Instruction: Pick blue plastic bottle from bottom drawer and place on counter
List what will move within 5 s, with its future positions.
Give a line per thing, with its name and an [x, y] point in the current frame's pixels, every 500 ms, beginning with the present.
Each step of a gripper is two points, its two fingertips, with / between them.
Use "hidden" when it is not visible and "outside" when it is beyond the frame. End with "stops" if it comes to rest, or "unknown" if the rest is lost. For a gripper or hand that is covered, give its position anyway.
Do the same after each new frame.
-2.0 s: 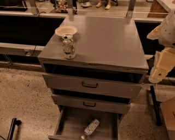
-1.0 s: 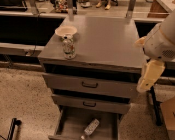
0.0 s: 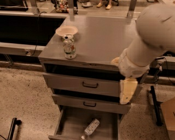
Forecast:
robot gripper: [111, 63]/[123, 103] [102, 72]/[115, 108] [98, 75]/[113, 112] [95, 83]/[114, 118] [92, 84]/[112, 118] [91, 93]/[112, 124] [92, 97]/[114, 127] [89, 106]/[112, 132] [86, 112]/[109, 135] [84, 116]/[106, 137] [82, 121]/[104, 139]

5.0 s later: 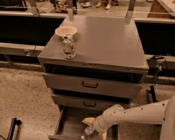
robot gripper: [82, 121]/[104, 139] [84, 119]/[103, 138] [85, 118]/[103, 137] [86, 117]/[102, 136] [85, 119]/[101, 137] [86, 119]/[100, 137] [85, 121]/[100, 138] [86, 122]/[99, 138] [86, 124]/[98, 138] [87, 125]/[95, 135] [87, 125]/[94, 134]

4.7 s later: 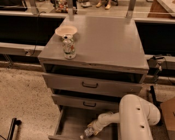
clear plastic bottle with blue label: [91, 130] [90, 129] [89, 128] [88, 127] [90, 124] [92, 122] [93, 120] [96, 115] [98, 104] [100, 85] [100, 61]
robot gripper: [88, 126]/[95, 135] [87, 125]/[93, 134] [85, 123]/[92, 133] [85, 121]/[91, 132] [87, 118]/[92, 129] [88, 116]/[94, 126] [90, 114]/[96, 124] [91, 109]/[98, 118] [92, 99]/[100, 106] [93, 79]/[103, 87] [92, 57]/[104, 65]

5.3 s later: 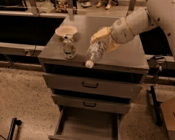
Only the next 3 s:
clear plastic bottle with blue label: [99, 46] [101, 36] [106, 37] [110, 41] [109, 42] [110, 43] [112, 44]
robot gripper: [91, 42]/[104, 51] [94, 29]/[104, 42] [100, 31]/[109, 43] [104, 35]/[113, 47] [104, 36]/[113, 48] [101, 33]/[117, 51] [101, 25]/[122, 52]

